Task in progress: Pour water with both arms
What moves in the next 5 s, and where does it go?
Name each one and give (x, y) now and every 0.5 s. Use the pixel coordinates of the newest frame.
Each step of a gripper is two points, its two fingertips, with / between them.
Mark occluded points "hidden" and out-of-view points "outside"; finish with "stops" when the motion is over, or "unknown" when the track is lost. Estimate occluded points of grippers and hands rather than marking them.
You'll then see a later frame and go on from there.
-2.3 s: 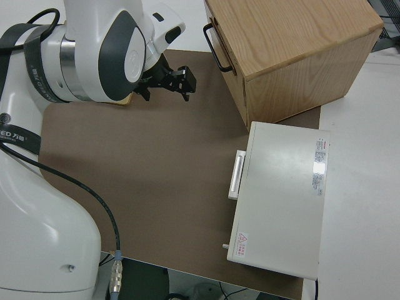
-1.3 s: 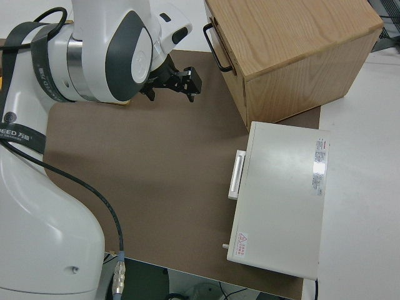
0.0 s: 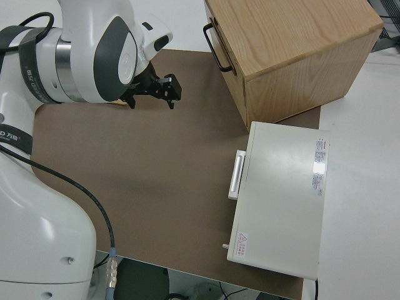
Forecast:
robot's right gripper: (171, 106)/(136, 106) (138, 114)/(106, 116) (119, 113)/(89, 114) (131, 98)/(105, 103) (134, 88)/(110, 96) (125, 69)/(102, 78) (127, 65)/(107, 74) (124, 59)/(111, 65) (118, 59)/(117, 60) stops

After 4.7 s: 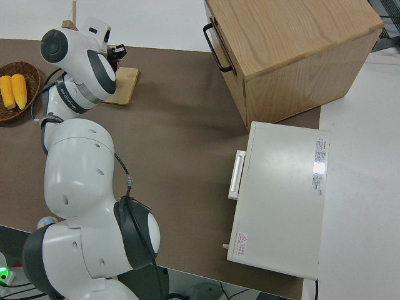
pink mug: (110, 59) (117, 58) (124, 57) (132, 57) (143, 62) (155, 67) (136, 90) (110, 118) (85, 133) (61, 141) (49, 144)
robot's right gripper: (118, 59)/(117, 59) (122, 57)/(121, 57) (130, 54)/(129, 54) (139, 53)/(137, 53) (148, 52)/(147, 52) (161, 61)/(160, 61) (163, 94)/(162, 94) (127, 125)/(126, 125) (82, 142)/(81, 142) (58, 153)/(57, 152) (49, 154)/(49, 153)

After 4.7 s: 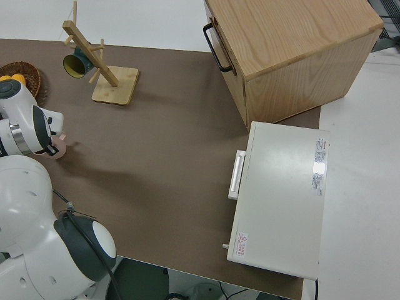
robot's left gripper: outside outside outside outside outside outside (3, 169)/outside (11, 175)/outside (20, 175)/(8, 169) (27, 170)/(16, 165) (24, 173)/(13, 167)
robot's right gripper: (51, 153)/(50, 152) (47, 155)/(46, 153) (48, 159)/(37, 146) (57, 139)/(40, 121) (105, 122)/(80, 113) (163, 105)/(133, 103) (190, 105)/(156, 105) (190, 107)/(156, 107) (181, 100)/(145, 100) (176, 99)/(140, 100) (175, 99)/(140, 100)

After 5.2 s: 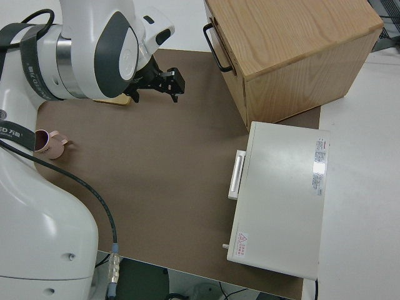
robot's left gripper: (22, 174)/(11, 168) (19, 172)/(8, 167) (20, 169)/(8, 164) (21, 169)/(9, 164) (19, 172)/(7, 167) (17, 172)/(5, 167) (18, 174)/(5, 169) (15, 172)/(2, 167) (12, 171)/outside stops

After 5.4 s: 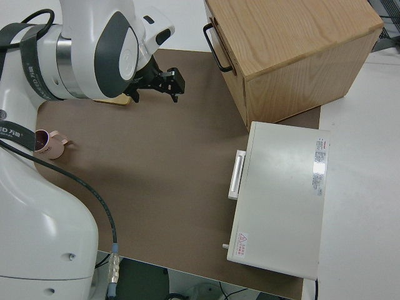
robot's left gripper: (12, 172)/outside (16, 170)/(2, 165) (20, 172)/(6, 167) (23, 174)/(9, 169) (25, 173)/(11, 169) (26, 172)/(11, 169) (19, 159)/(4, 157) (4, 135)/outside outside outside outside

